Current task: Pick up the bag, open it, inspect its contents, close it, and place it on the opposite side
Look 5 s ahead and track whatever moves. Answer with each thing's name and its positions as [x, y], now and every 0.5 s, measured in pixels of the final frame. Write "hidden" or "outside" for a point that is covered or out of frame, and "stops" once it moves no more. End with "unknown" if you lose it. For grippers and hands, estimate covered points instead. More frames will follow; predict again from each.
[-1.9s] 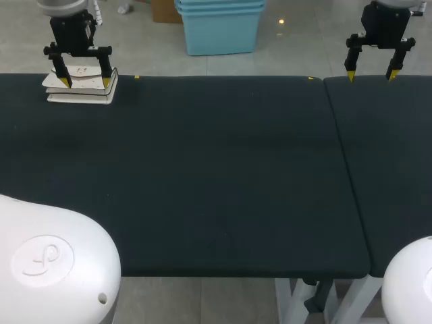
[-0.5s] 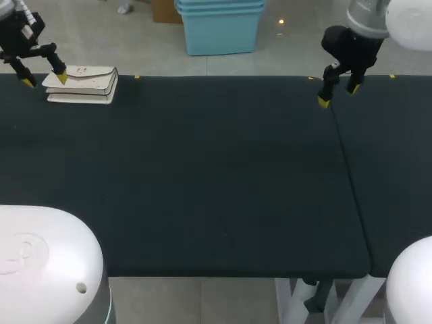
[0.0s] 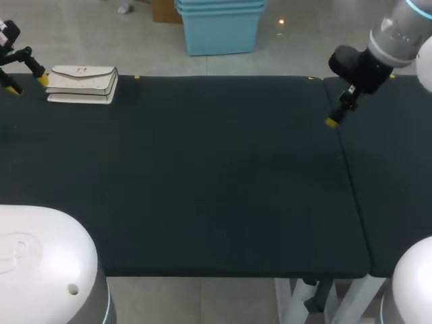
white handbag: [82, 84] [82, 84] [82, 84] [82, 84] [82, 84] [82, 84] [82, 84] [82, 84] [82, 85] [86, 92] [93, 100]
robot's left gripper: [30, 85] [26, 84] [28, 81] [26, 79] [25, 78] [28, 77] [36, 76] [45, 75] [47, 79] [53, 87] [60, 94]
robot's right gripper: [339, 109] [335, 117] [328, 127] stops

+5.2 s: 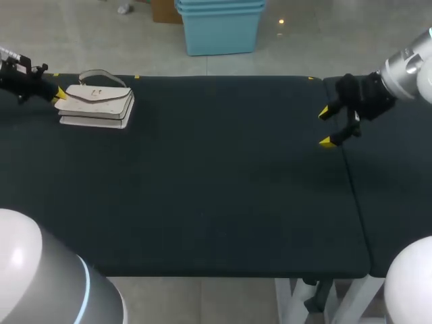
white handbag: [96, 104] [102, 111] [118, 125] [130, 134] [132, 136] [132, 136] [132, 136] [132, 136] [133, 137] [137, 139] [153, 146]
robot's left gripper: [61, 97] [67, 104] [82, 114] [95, 125] [96, 128] [88, 130] [84, 123] [92, 126] [98, 126] [103, 128] [121, 137]

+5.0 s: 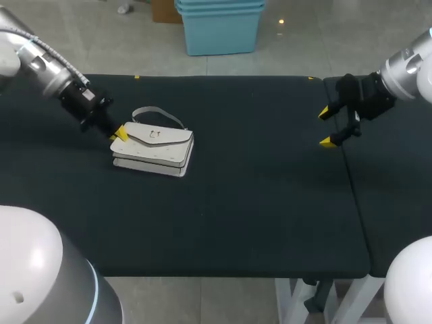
white handbag: [153, 146] [157, 148] [172, 152] [198, 148] [217, 145] [233, 148] [237, 148] [239, 146] stops
robot's left gripper: [121, 137] [125, 139] [140, 146] [166, 141] [185, 140] [202, 142] [209, 141] [205, 137] [190, 130] [178, 114] [173, 104]
robot's right gripper: [325, 128] [325, 128] [325, 128] [325, 128] [325, 128] [325, 128] [325, 128] [325, 128] [322, 121] [308, 116] [294, 122]

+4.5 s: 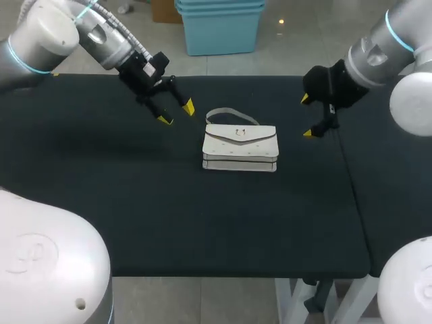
robot's left gripper: [178, 114] [173, 104] [170, 102] [170, 101] [182, 100] [189, 98] [199, 107] [201, 111] [204, 112] [208, 113] [208, 114]
robot's right gripper: [308, 116] [294, 122] [288, 125] [288, 125] [275, 144] [266, 155] [261, 153] [265, 151] [268, 150] [266, 152] [265, 153]

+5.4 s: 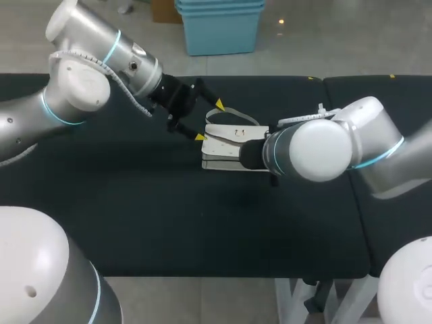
robot's left gripper: [212, 122] [216, 129] [220, 132] [224, 130] [224, 125] [224, 111] [221, 111] [224, 117] [232, 118] [234, 117] [230, 113]

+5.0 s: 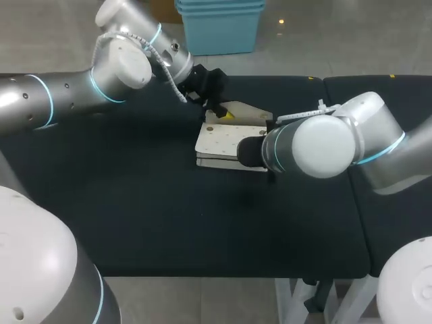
white handbag: [234, 139] [232, 135] [233, 131] [234, 131] [235, 129] [241, 126] [243, 127] [243, 127] [243, 129] stops
robot's left gripper: [230, 113] [229, 108] [232, 100] [227, 97] [229, 94] [234, 89] [237, 89] stops
robot's right gripper: [262, 151] [266, 141] [272, 129] [271, 119] [271, 113] [268, 98] [262, 103] [265, 110] [264, 114] [265, 118] [266, 119]

